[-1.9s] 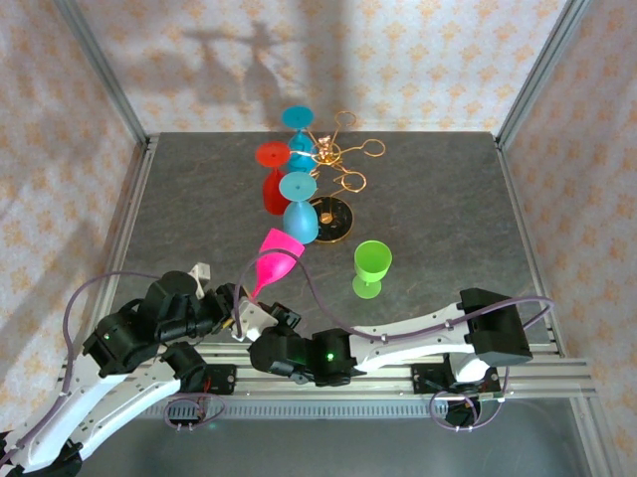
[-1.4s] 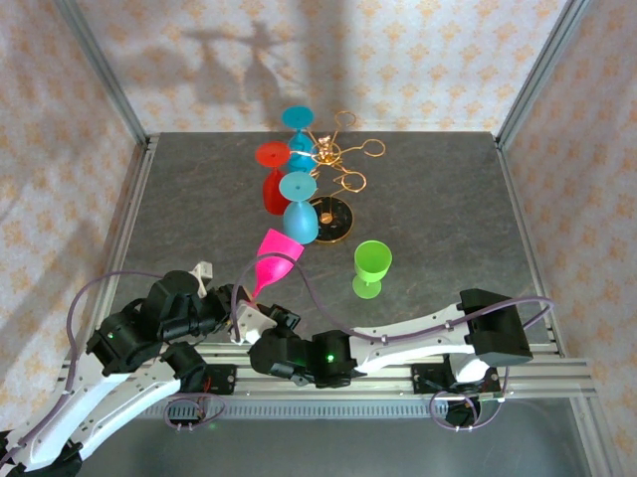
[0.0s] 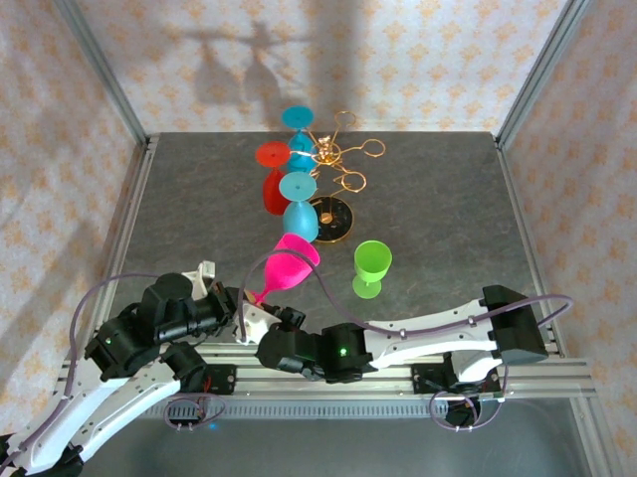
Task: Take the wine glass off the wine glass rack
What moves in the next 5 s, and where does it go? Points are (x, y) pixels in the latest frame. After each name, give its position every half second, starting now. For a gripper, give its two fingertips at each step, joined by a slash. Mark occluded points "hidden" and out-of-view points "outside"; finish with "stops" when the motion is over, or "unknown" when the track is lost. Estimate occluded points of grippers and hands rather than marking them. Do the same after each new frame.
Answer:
pink wine glass: (286, 268) (285, 272) (284, 277) (284, 276) (285, 275) (285, 274) (285, 274) (288, 276) (306, 278) (323, 279) (333, 279)
robot's left gripper: (253, 300)/(254, 298) (247, 300)/(247, 300) (253, 299)/(253, 299) (259, 294)/(259, 294) (261, 290)/(261, 290) (261, 290)/(261, 290) (260, 291)/(261, 290) (254, 293)/(262, 284) (239, 299)/(249, 289) (233, 301)/(244, 291) (231, 301)/(243, 291)
robot's right gripper: (252, 315)/(255, 310) (240, 310)/(249, 298) (253, 275)/(271, 260) (279, 258)/(300, 249) (279, 269)/(296, 261) (276, 273)/(290, 266) (282, 273)/(282, 273) (284, 274)/(284, 274) (301, 277)/(301, 277) (314, 280)/(314, 280) (320, 278)/(320, 278)

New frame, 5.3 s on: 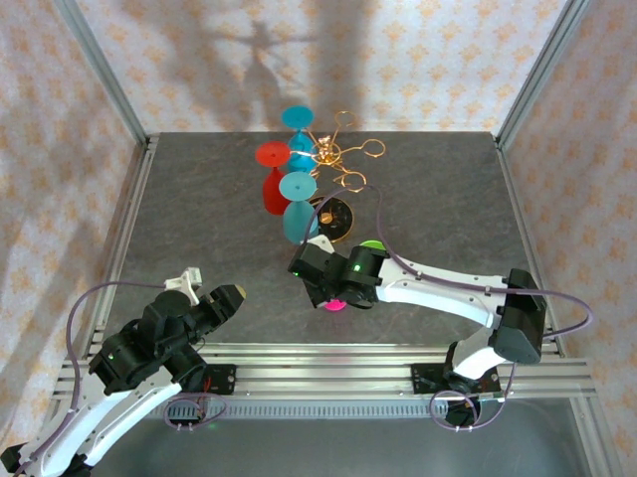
robot's left gripper: (231, 301)/(243, 291) (231, 301)/(243, 291) (231, 301)/(243, 291) (230, 295)/(243, 286) (228, 262)/(245, 254) (242, 219)/(261, 212) (262, 202)/(279, 194) (268, 187)/(280, 180) (276, 185)/(283, 180) (281, 184)/(287, 181) (282, 184)/(288, 181)
robot's right gripper: (323, 282)/(323, 282) (323, 283)/(324, 283) (319, 283)/(328, 278) (316, 257)/(330, 252) (343, 208)/(360, 211) (321, 196)/(336, 202) (316, 191)/(329, 197) (314, 182)/(325, 187) (311, 182)/(320, 186) stops

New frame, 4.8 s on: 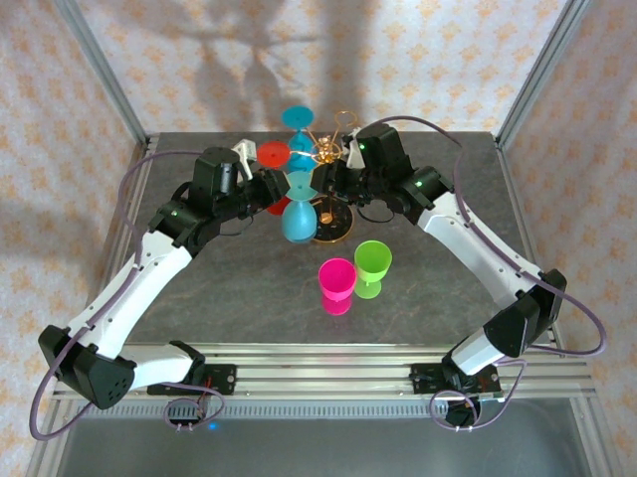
light blue wine glass: (300, 207) (301, 205) (303, 204) (307, 204) (310, 203) (313, 202) (312, 195) (312, 193) (311, 191) stops
robot's left gripper: (282, 184)/(288, 181) (284, 183)/(289, 180) (285, 183)/(290, 180) (286, 183)/(291, 180) (284, 186)/(291, 181) (270, 183)/(281, 175) (258, 192)/(270, 184) (256, 194)/(267, 186) (250, 199)/(261, 191) (248, 204)/(259, 196) (243, 205)/(254, 197)
robot's right gripper: (311, 183)/(319, 186) (310, 182)/(318, 186) (308, 180)/(317, 184) (308, 179)/(314, 183) (309, 180)/(309, 180) (309, 181)/(309, 181) (309, 171)/(309, 171) (310, 168)/(310, 168) (313, 166)/(313, 166) (309, 165)/(309, 165) (303, 163)/(303, 163)

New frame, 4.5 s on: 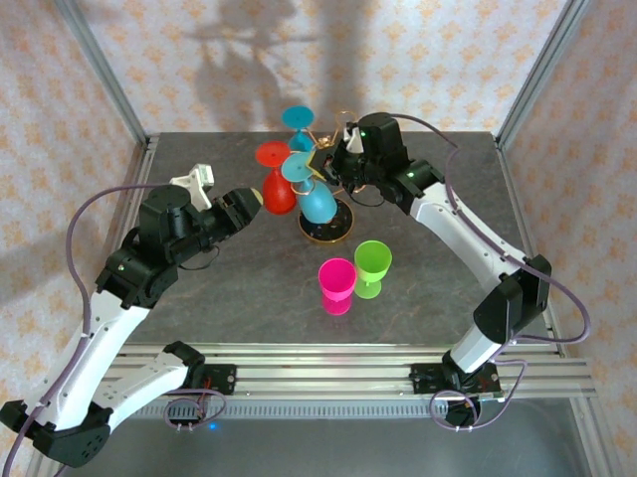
light blue wine glass: (310, 190) (306, 190) (302, 191) (295, 197) (293, 212) (290, 248) (284, 270) (272, 269) (271, 268) (269, 261) (267, 256)
darker blue wine glass: (300, 140) (293, 143) (287, 146) stops
robot's left gripper: (248, 204)/(259, 196) (243, 205)/(254, 197) (238, 211)/(249, 202) (236, 213)/(247, 204) (220, 223)/(231, 213) (197, 271)/(209, 259) (189, 295)/(204, 282) (196, 303)/(212, 289) (199, 312)/(216, 295) (211, 319)/(227, 299) (223, 308)/(238, 289)
robot's right gripper: (308, 164)/(308, 164) (303, 163)/(303, 163) (299, 165)/(299, 165) (290, 174)/(290, 174) (285, 193)/(285, 193) (281, 245)/(281, 245) (271, 273)/(271, 273) (260, 274)/(260, 274) (255, 298)/(255, 298) (252, 301)/(252, 301) (246, 297)/(246, 297)

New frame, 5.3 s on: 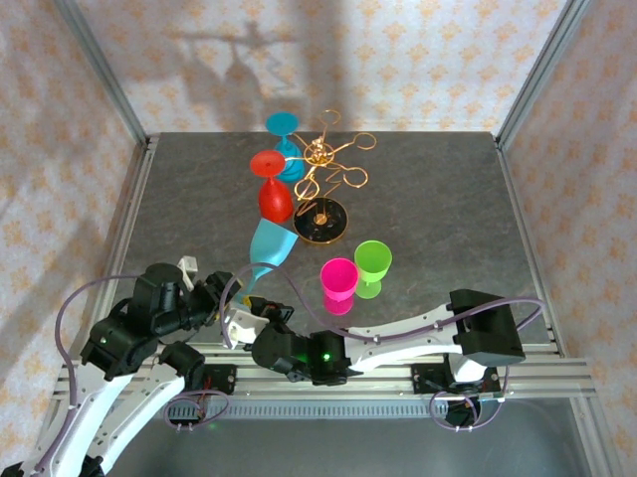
light blue wine glass: (267, 256) (266, 254) (269, 254) (274, 259) (274, 262) (269, 266) (269, 262) (270, 263) (272, 264) (274, 265) (283, 266)
robot's left gripper: (230, 299)/(242, 284) (237, 292)/(243, 284) (241, 287)/(242, 285) (243, 284)/(244, 284) (244, 284)/(244, 284) (246, 283)/(246, 282) (245, 280)/(246, 280) (247, 279)/(248, 279) (248, 279)/(248, 279) (238, 283)/(244, 271) (197, 296)/(210, 283)
robot's right gripper: (245, 298)/(245, 298) (243, 297)/(243, 297) (243, 298)/(243, 298) (239, 302)/(244, 294) (233, 297)/(243, 283) (239, 258)/(260, 243) (259, 251)/(279, 241) (259, 257)/(276, 248) (264, 258)/(265, 258) (269, 261)/(269, 261) (280, 267)/(280, 267)

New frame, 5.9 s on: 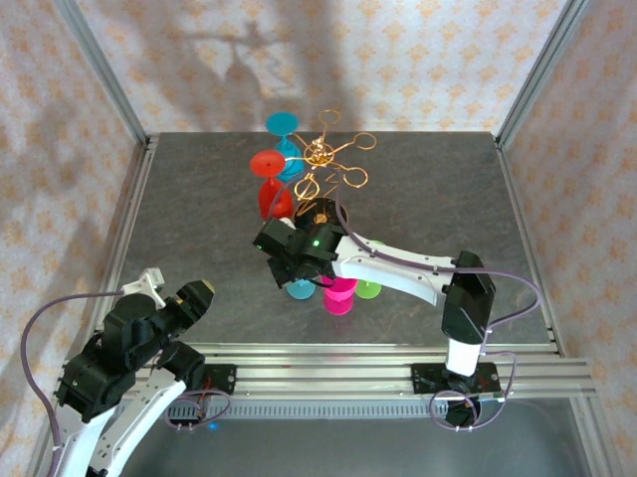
robot's left gripper: (195, 298)/(210, 285) (195, 298)/(209, 285) (195, 298)/(209, 285) (199, 286)/(216, 274) (218, 229)/(237, 217) (230, 185)/(246, 170) (237, 176)/(251, 160) (238, 177)/(250, 162) (238, 178)/(251, 164) (236, 179)/(248, 165) (235, 180)/(246, 167)
robot's right gripper: (288, 266)/(288, 266) (286, 268)/(290, 267) (279, 263)/(290, 258) (279, 239)/(295, 232) (298, 193)/(315, 191) (292, 152)/(308, 154) (280, 154)/(297, 155) (277, 157)/(292, 159) (276, 160)/(289, 161) (274, 162)/(287, 163) (272, 163)/(285, 165)

